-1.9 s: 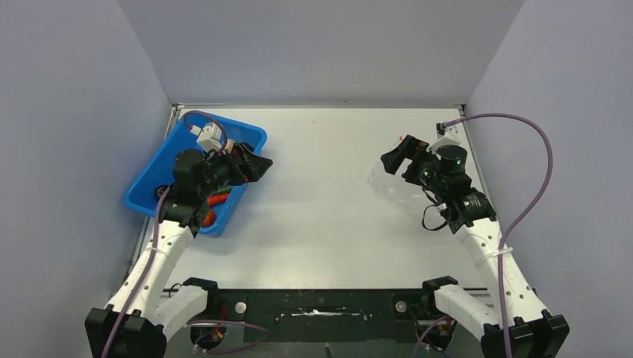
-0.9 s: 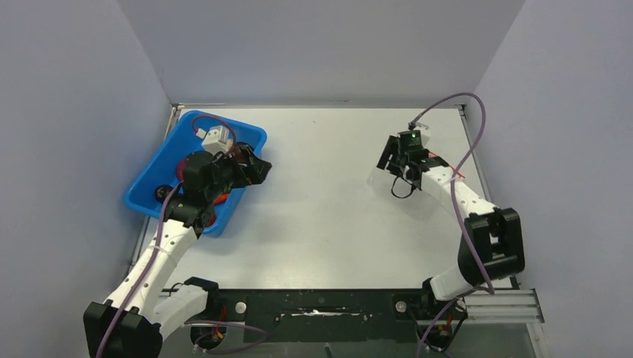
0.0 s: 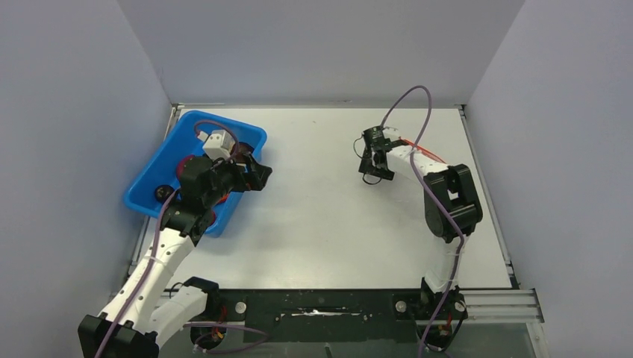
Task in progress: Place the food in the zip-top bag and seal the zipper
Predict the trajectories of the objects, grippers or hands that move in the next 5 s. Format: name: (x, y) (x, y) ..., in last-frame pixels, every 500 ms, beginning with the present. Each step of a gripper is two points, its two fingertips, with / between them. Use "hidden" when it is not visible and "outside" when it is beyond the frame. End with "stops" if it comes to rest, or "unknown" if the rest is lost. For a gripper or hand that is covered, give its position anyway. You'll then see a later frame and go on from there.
clear zip-top bag with red zipper: (412, 178) (403, 178) (389, 177) (363, 179) (334, 192) (313, 209) (313, 211) (323, 219) (329, 209) (325, 200) (316, 197)
robot's left gripper: (244, 167)/(271, 168) (245, 170)/(271, 173) (251, 167)/(275, 174) (272, 177)/(290, 198) (292, 178)/(304, 210) (296, 195)/(300, 220) (297, 213)/(297, 215) (296, 202)/(297, 203) (297, 183)/(298, 184) (299, 168)/(300, 168) (293, 171)/(294, 171)
robot's right gripper: (367, 173)/(382, 177) (368, 180)/(369, 180) (360, 178)/(362, 178) (346, 186)/(347, 185) (333, 206)/(334, 205) (322, 226)/(322, 225) (324, 218)/(325, 215) (334, 192)/(348, 176) (351, 180)/(369, 165) (339, 183)/(356, 166) (335, 173)/(355, 156)

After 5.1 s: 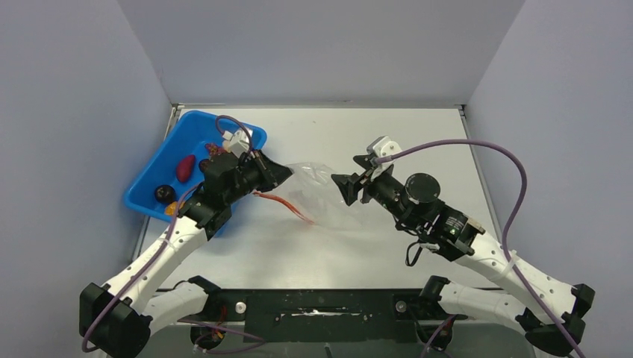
clear zip-top bag with red zipper: (314, 196) (302, 194) (300, 186) (300, 181) (302, 174) (300, 172) (298, 170) (295, 168) (293, 166) stops
robot's left gripper: (292, 170)/(293, 170) (287, 165)/(287, 164) (284, 163)/(285, 162) (283, 163)/(284, 161) (284, 165)/(284, 164) (281, 167)/(281, 165) (270, 156)/(270, 155) (265, 152)/(265, 151) (263, 155)/(262, 154) stops
robot's right gripper: (331, 174)/(351, 158) (299, 221)/(310, 199) (305, 204)/(321, 184) (293, 217)/(307, 195) (323, 179)/(338, 166) (315, 183)/(329, 169) (289, 202)/(299, 183) (275, 210)/(286, 188) (265, 203)/(277, 183) (264, 189)/(276, 173) (263, 194)/(276, 176)

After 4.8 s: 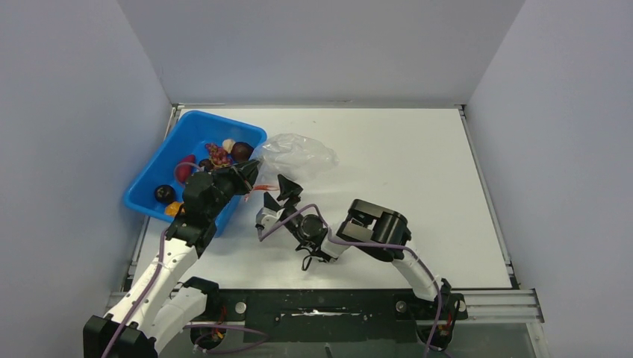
clear zip-top bag with red zipper: (291, 163) (291, 162) (292, 160) (299, 169) (315, 172) (331, 176) (331, 176) (331, 176) (332, 173) (332, 170) (329, 167)
robot's left gripper: (262, 158)/(261, 156) (261, 158)/(261, 156) (260, 159)/(259, 157) (272, 163)/(271, 162) (286, 162)/(285, 156) (277, 151)/(283, 137) (245, 147)/(265, 141) (236, 165)/(265, 168) (222, 162)/(254, 165) (214, 163)/(247, 165) (213, 162)/(244, 164)
robot's right gripper: (264, 191)/(276, 175) (255, 189)/(270, 171) (276, 177)/(277, 176) (301, 187)/(302, 185) (327, 171)/(332, 167) (331, 177)/(342, 169) (342, 210)/(351, 189) (353, 209)/(357, 189) (350, 211)/(350, 191) (346, 201)/(346, 198) (341, 192)/(341, 191)

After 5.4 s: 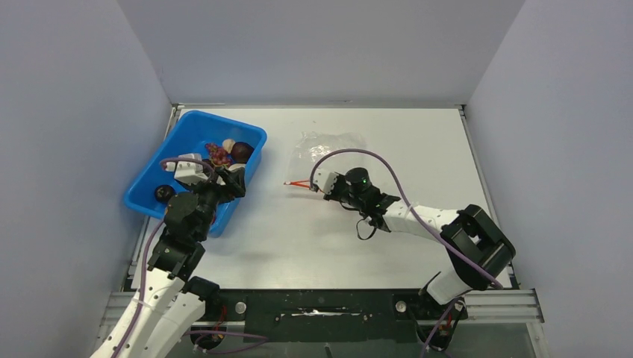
clear zip-top bag with red zipper: (327, 164) (326, 170) (324, 170) (325, 166) (324, 161) (316, 158) (309, 160) (307, 164) (304, 169) (302, 173) (303, 177)
robot's left gripper: (217, 171)/(242, 167) (245, 183)/(259, 175) (223, 178)/(242, 171) (212, 181)/(234, 175) (210, 182)/(231, 176) (237, 187)/(251, 180) (260, 190)/(271, 183) (275, 182)/(281, 175) (281, 182)/(287, 176) (285, 178)/(286, 178) (285, 177)/(286, 177)
robot's right gripper: (329, 181)/(330, 179) (316, 178)/(317, 177) (319, 202)/(326, 185) (324, 201)/(327, 189) (321, 186)/(322, 184) (311, 176)/(312, 175) (307, 185)/(308, 184) (301, 188)/(303, 187) (298, 193)/(299, 191) (297, 195)/(301, 192) (292, 195)/(298, 190)

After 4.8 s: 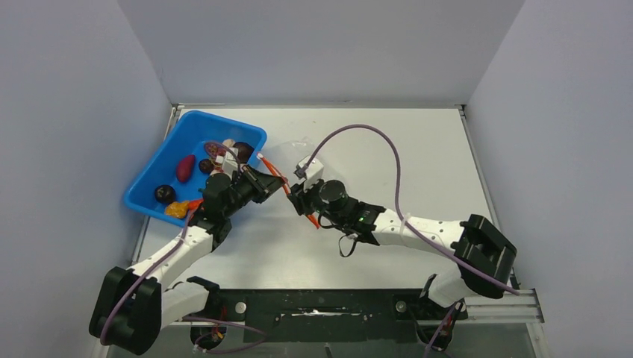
clear zip-top bag with red zipper: (302, 176) (304, 178) (309, 175) (326, 173) (338, 174) (333, 182) (329, 188) stops
robot's left gripper: (286, 179)/(286, 178) (285, 180)/(285, 179) (278, 180)/(279, 180) (283, 177)/(287, 175) (269, 167)/(286, 165) (232, 156)/(254, 151) (214, 156)/(233, 147) (221, 152)/(239, 143) (233, 155)/(249, 147) (234, 152)/(247, 147) (227, 151)/(240, 146)
robot's right gripper: (288, 195)/(296, 188) (295, 189)/(297, 188) (336, 162)/(338, 161) (342, 171)/(344, 171) (350, 171)/(352, 171) (348, 173)/(350, 172) (327, 193)/(329, 192) stops

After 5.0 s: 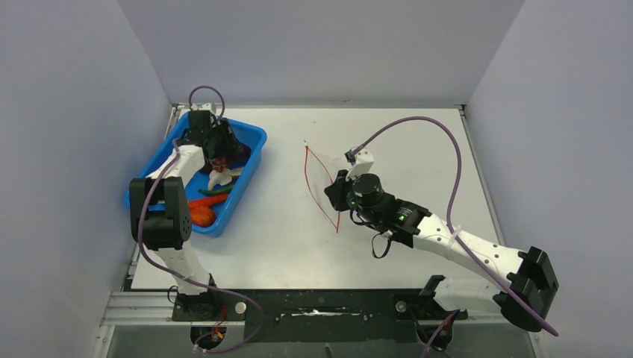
robot's left gripper: (227, 149)/(239, 145) (218, 150)/(230, 145) (225, 151)/(243, 145) (235, 157)/(252, 151) (237, 160)/(253, 156) (235, 157)/(249, 153) (228, 150)/(234, 148) (221, 154)/(243, 149) (231, 152)/(249, 147) (237, 161)/(255, 156) (235, 158)/(250, 154)

